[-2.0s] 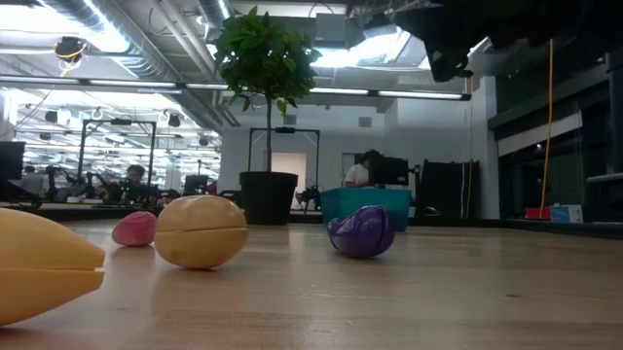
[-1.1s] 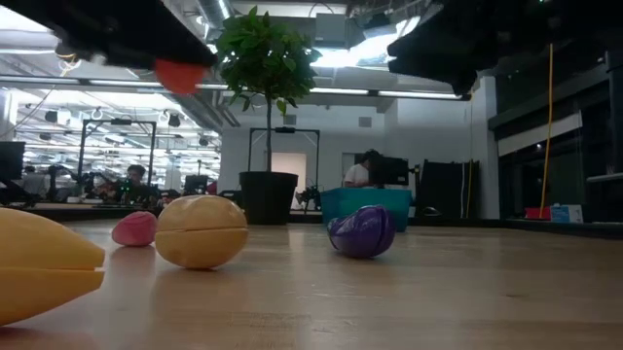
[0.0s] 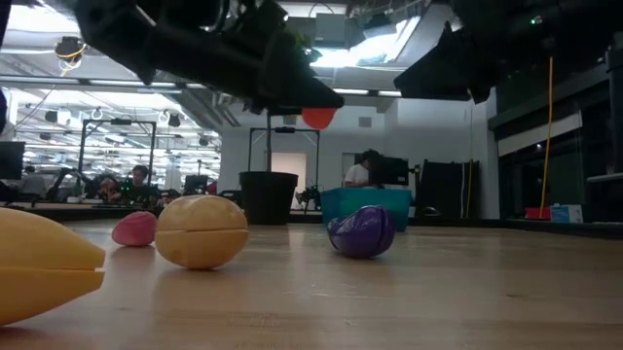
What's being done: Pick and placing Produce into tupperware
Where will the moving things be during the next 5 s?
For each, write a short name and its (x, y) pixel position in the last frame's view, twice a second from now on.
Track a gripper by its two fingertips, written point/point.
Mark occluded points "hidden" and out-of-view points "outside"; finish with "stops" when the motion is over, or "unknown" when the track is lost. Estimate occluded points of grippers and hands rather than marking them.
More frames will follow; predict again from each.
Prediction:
red toy tomato: (318, 112) (322, 112) (335, 124) (347, 139) (342, 149) (347, 151) (362, 171) (366, 188) (367, 197) hidden hidden
robot's left gripper: (328, 110)/(339, 105) (332, 116)/(341, 111) (342, 117)/(349, 112) (354, 145)/(362, 141) (348, 151)/(355, 150) (351, 149)/(358, 151) (368, 175)/(376, 181) (362, 185)/(371, 193) (366, 166)/(377, 174) (379, 146)/(390, 154) (373, 125)/(383, 130)
robot's right gripper: (394, 87)/(400, 95) (408, 102)/(414, 108) (454, 90)/(455, 98) (459, 86)/(459, 95) (459, 86)/(459, 94) (460, 86)/(459, 95) (462, 91)/(460, 100) (463, 93)/(461, 102) (464, 99)/(463, 108) (465, 99)/(463, 108) (469, 93)/(464, 105)

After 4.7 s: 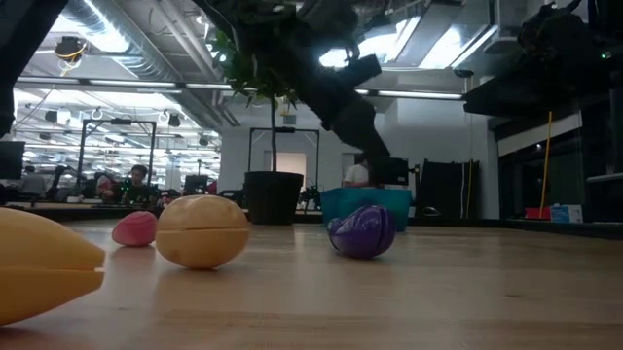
robot's left gripper: (376, 146)/(387, 156) (340, 100)/(347, 98) (257, 72)/(246, 57) (222, 91)/(204, 76) (188, 98)/(159, 81) (184, 97)/(152, 84) (180, 115)/(146, 109) (174, 132)/(138, 133) (174, 134)/(138, 135) (173, 138)/(136, 139) (172, 140)/(136, 140)
robot's right gripper: (465, 99)/(463, 109) (472, 73)/(464, 87) (466, 41)/(454, 61) (417, 20)/(406, 44) (391, 11)/(394, 41) (355, 48)/(375, 75) (303, 84)/(328, 108) (304, 127)/(332, 142) (333, 165)/(361, 174) (337, 213)/(366, 218) (330, 238)/(360, 240)

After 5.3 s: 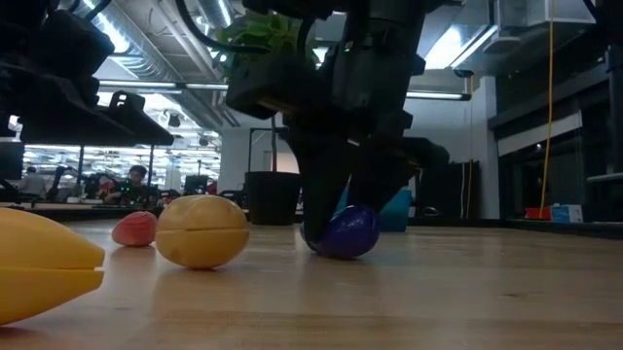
purple toy eggplant: (342, 232) (342, 232) (343, 232) (346, 197) (355, 95) (369, 40) (378, 87) (388, 134) (364, 142) (319, 125) (274, 108)
robot's left gripper: (171, 142)/(134, 143) (170, 143)/(133, 144) (170, 143)/(133, 144) (170, 143)/(133, 144) (170, 143)/(133, 144) (165, 141)/(118, 140) stops
robot's right gripper: (323, 249)/(354, 251) (330, 263)/(359, 263) (336, 264)/(359, 263) (345, 233)/(363, 232) (337, 112)/(352, 113) (364, 52)/(380, 53) (374, 103)/(395, 111) (356, 118)/(378, 132) (335, 116)/(356, 130) (289, 102)/(308, 110) (255, 102)/(270, 107)

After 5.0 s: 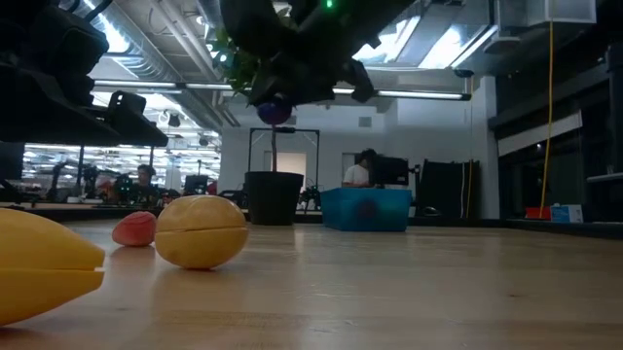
purple toy eggplant: (274, 108) (318, 122) (361, 129) (386, 143) (385, 142) (380, 156) (379, 181) (382, 202) (383, 206) hidden hidden
robot's left gripper: (164, 143)/(117, 143) (163, 146)/(115, 146) (169, 149)/(127, 150) (173, 151)/(137, 151) (173, 152)/(137, 151) (175, 152)/(143, 150) (184, 155)/(160, 153) (185, 156)/(162, 154) (184, 156)/(162, 155) (190, 144)/(175, 141) (181, 106)/(153, 93)
robot's right gripper: (255, 102)/(270, 107) (297, 113)/(307, 120) (345, 126)/(353, 131) (374, 134)/(380, 139) (367, 143)/(373, 148) (365, 157)/(370, 160) (368, 179)/(374, 181) (368, 196)/(374, 198) (360, 194)/(373, 198) (358, 129)/(371, 134) (360, 86)/(365, 105)

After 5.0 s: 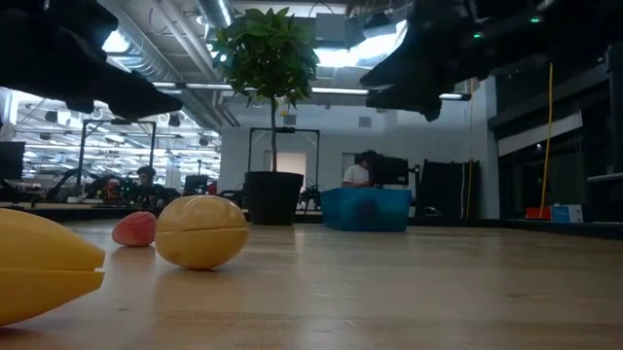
pink toy strawberry: (135, 228) (135, 228) (135, 228) (135, 228) (135, 228) (135, 228) (136, 228) (137, 228) (145, 216) (194, 166) (283, 104)
robot's left gripper: (181, 106)/(153, 93) (176, 103)/(142, 90) (167, 129)/(129, 118) (135, 176)/(79, 176) (128, 223)/(58, 235) (141, 235)/(72, 249) (152, 232)/(111, 240) (154, 239)/(120, 245) (143, 242)/(130, 244) (198, 177)/(190, 174) (279, 106)/(276, 101)
robot's right gripper: (360, 86)/(365, 105) (381, 52)/(375, 79) (373, 102)/(371, 126) (372, 102)/(370, 125) (372, 102)/(370, 125) (372, 102)/(370, 125) (373, 103)/(370, 125) (373, 103)/(370, 125) (373, 104)/(371, 127) (378, 92)/(372, 110) (466, 97)/(446, 116)

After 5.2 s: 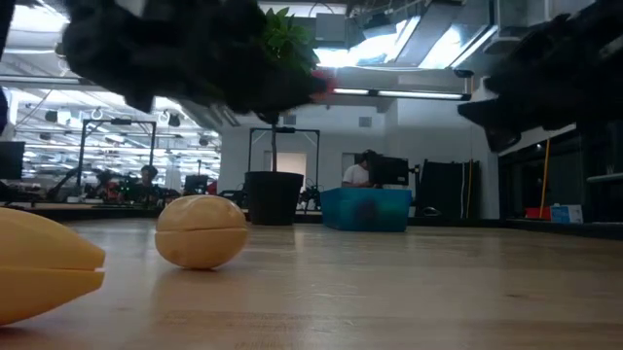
pink toy strawberry: (317, 87) (366, 62) (384, 92) hidden hidden (372, 149) (369, 168) hidden hidden hidden hidden
robot's left gripper: (323, 91)/(321, 86) (372, 70)/(373, 65) (388, 100)/(393, 99) (385, 129)/(391, 130) (378, 139)/(383, 140) (373, 153)/(377, 154) (367, 168)/(370, 169) (361, 182)/(364, 184) (360, 178)/(369, 182) (360, 178)/(370, 182) (388, 163)/(399, 169)
robot's right gripper: (481, 89)/(456, 112) (498, 62)/(466, 88) (478, 76)/(454, 97) (461, 99)/(446, 115) (461, 99)/(446, 115) (461, 99)/(446, 115) (461, 99)/(446, 115) (460, 101)/(445, 116) stops

